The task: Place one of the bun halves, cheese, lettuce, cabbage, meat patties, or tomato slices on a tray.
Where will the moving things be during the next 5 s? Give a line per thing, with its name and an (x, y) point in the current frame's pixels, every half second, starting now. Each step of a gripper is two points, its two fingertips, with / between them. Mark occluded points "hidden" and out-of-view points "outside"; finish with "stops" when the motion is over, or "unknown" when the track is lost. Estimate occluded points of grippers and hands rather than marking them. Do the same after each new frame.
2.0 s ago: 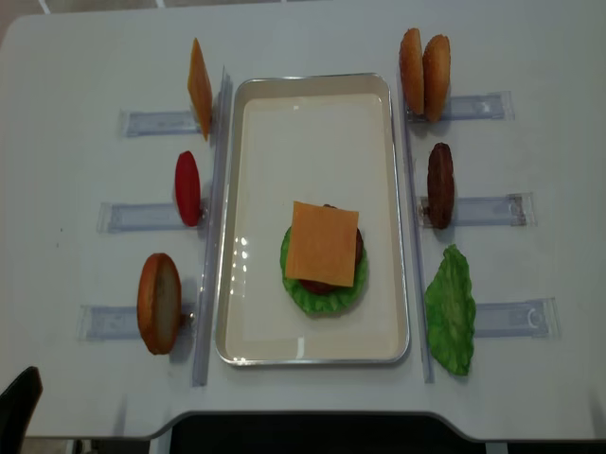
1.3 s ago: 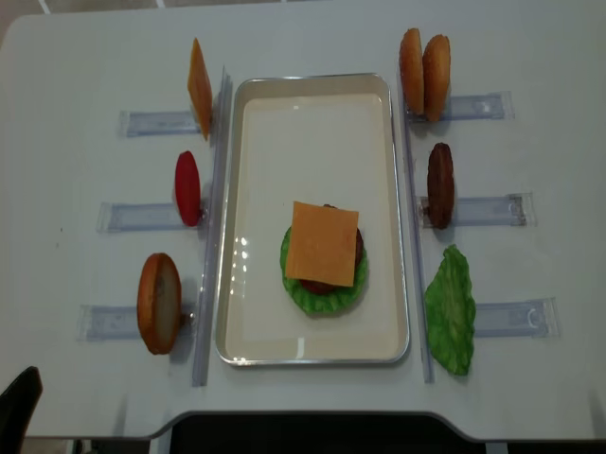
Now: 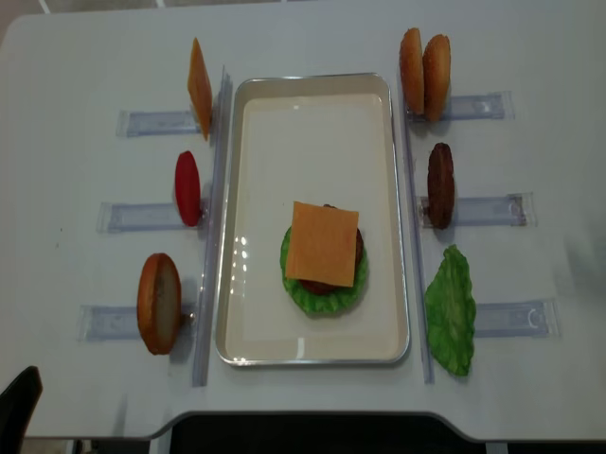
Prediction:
right gripper: outside outside outside outside outside outside outside outside (395, 37)/(423, 29) (392, 47)/(424, 40) (389, 56)/(424, 50)

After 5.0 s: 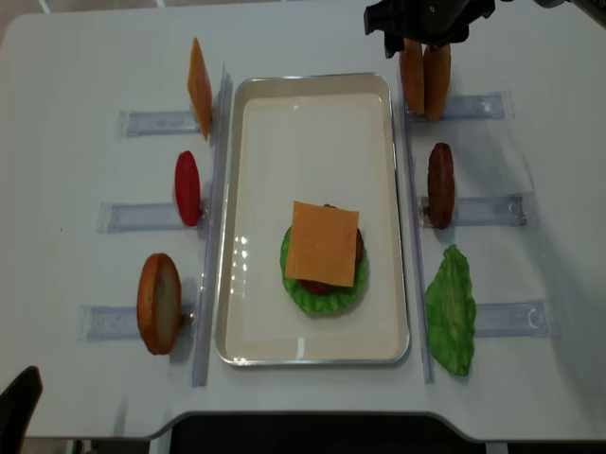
sesame top bun half: (412, 72) (412, 72) (412, 72) (411, 71) (406, 66) (401, 61) (387, 64) (363, 74) (342, 103) (327, 164) (329, 198)
right gripper: (389, 56)/(424, 50) (388, 56)/(424, 51) (391, 57)/(423, 52) (394, 65)/(423, 60) (391, 57)/(420, 53) (388, 49)/(416, 46) (374, 50)/(402, 47) (351, 55)/(382, 56) (335, 80)/(363, 85) (323, 141)/(346, 149) (328, 177)/(349, 186)

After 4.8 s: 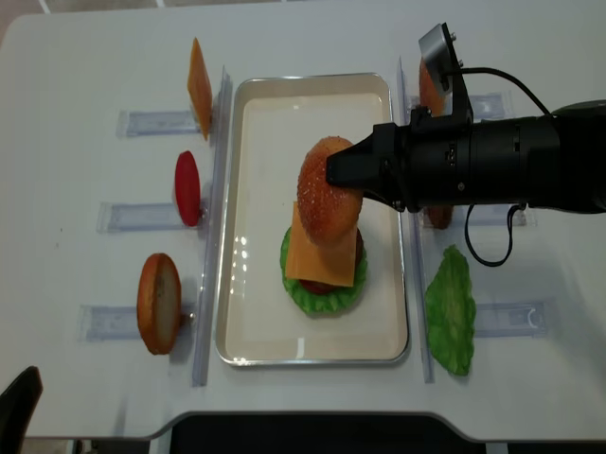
sesame top bun half: (329, 191) (328, 210) (328, 225) (323, 231) (320, 232) (318, 232) (324, 234) (329, 235) (335, 237) stops
right gripper: (329, 170)/(349, 179) (326, 188)/(347, 197) (324, 204)/(345, 212) (318, 210)/(340, 218) (315, 210)/(337, 219) (314, 210)/(335, 219) (317, 212)/(341, 221) (321, 214)/(347, 223) (324, 216)/(354, 226) (328, 215)/(357, 223) (332, 214)/(361, 220)

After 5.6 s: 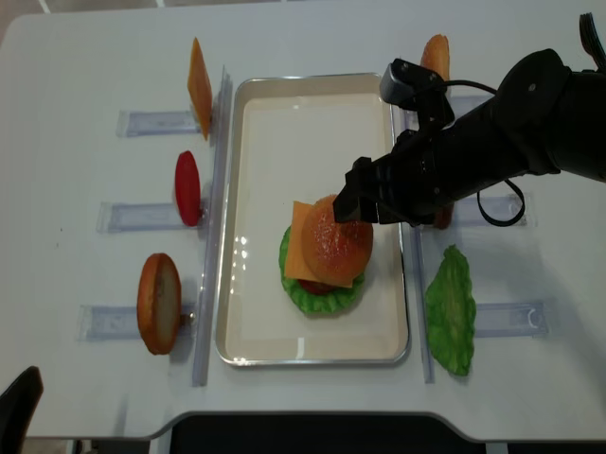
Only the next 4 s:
right gripper: (336, 214)/(365, 217) (370, 179)/(396, 182) (420, 139)/(447, 149) (462, 113)/(491, 131) outside outside outside outside outside

